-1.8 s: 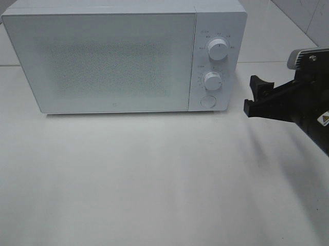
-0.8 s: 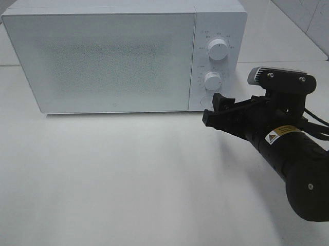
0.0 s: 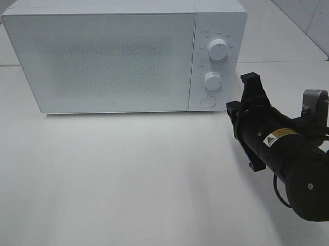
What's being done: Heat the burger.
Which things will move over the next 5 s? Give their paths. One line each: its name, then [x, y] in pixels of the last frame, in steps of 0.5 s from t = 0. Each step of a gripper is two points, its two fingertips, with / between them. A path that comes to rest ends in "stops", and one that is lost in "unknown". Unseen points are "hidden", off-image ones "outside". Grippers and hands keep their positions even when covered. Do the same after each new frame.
white microwave door: [103, 63] [103, 63] [103, 63] [103, 63] [103, 63] [103, 63] [103, 63] [103, 64] [91, 94] [58, 116] [37, 125]
right gripper: [228, 104]/[229, 108] [216, 112]/[216, 116] [212, 102]/[213, 106] [209, 99]/[209, 103] [206, 100]/[207, 103] [206, 99]/[206, 103] [206, 99]/[207, 103] [207, 99]/[208, 103] [207, 99]/[207, 103] [207, 99]/[207, 103] [207, 93]/[207, 97]

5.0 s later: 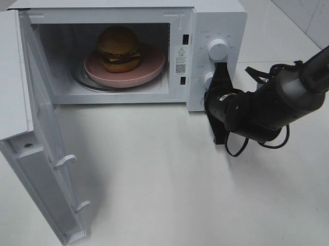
right gripper: [207, 93]/[207, 97] [201, 103]/[202, 106] [197, 117]/[200, 119] [200, 131]/[205, 132] [206, 135]/[210, 137] [206, 126]/[211, 128] [188, 115]/[200, 122] [160, 100]/[172, 109] [144, 90]/[151, 105] [137, 82]/[145, 103] [134, 78]/[141, 101]

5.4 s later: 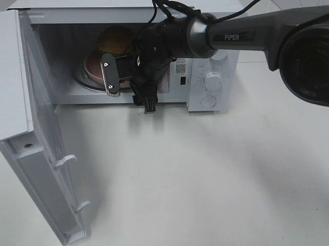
pink plate: [124, 66] [126, 67] [126, 68] [125, 71] [123, 74] [121, 77] [130, 87] [148, 94] [166, 97] [197, 95] [241, 92]
burger: [119, 49] [121, 50] [121, 52] [120, 55] [116, 56] [113, 58] [121, 67] [138, 72] [156, 73] [188, 68] [234, 61]
right gripper: [132, 75]/[138, 101] [134, 81]/[135, 89] [133, 84]/[134, 91] [133, 87]/[134, 95] [135, 91]/[136, 99] [140, 94]/[142, 101] [155, 103]/[157, 110] [181, 107]/[183, 115] [205, 110]/[207, 119] [242, 108]/[244, 117] [287, 102]/[289, 111]

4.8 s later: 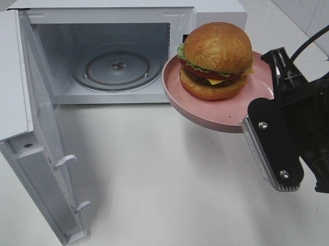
pink plate: [225, 90] [270, 91] [310, 88] hidden hidden hidden hidden hidden hidden [328, 179] [328, 179]
burger: [216, 61] [266, 63] [312, 67] hidden hidden hidden hidden hidden hidden hidden hidden
right gripper: [271, 101]/[273, 111] [306, 99]/[308, 108] [328, 93]/[328, 102] outside outside [328, 167]/[328, 176] [325, 177]/[322, 187] [322, 178]/[316, 192] [318, 179]/[311, 197] [317, 179]/[310, 199] [321, 180]/[327, 195]

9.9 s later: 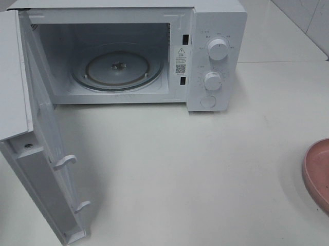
white microwave door: [37, 125] [37, 125] [37, 125] [37, 125] [86, 97] [104, 67] [103, 65] [103, 64] stops
left gripper: outside outside outside outside [46, 85]/[48, 91] [70, 72]/[72, 78] [98, 59]/[101, 63] [127, 45]/[130, 49] [148, 38]/[152, 40] [154, 49]/[158, 52] [162, 107]/[170, 110]

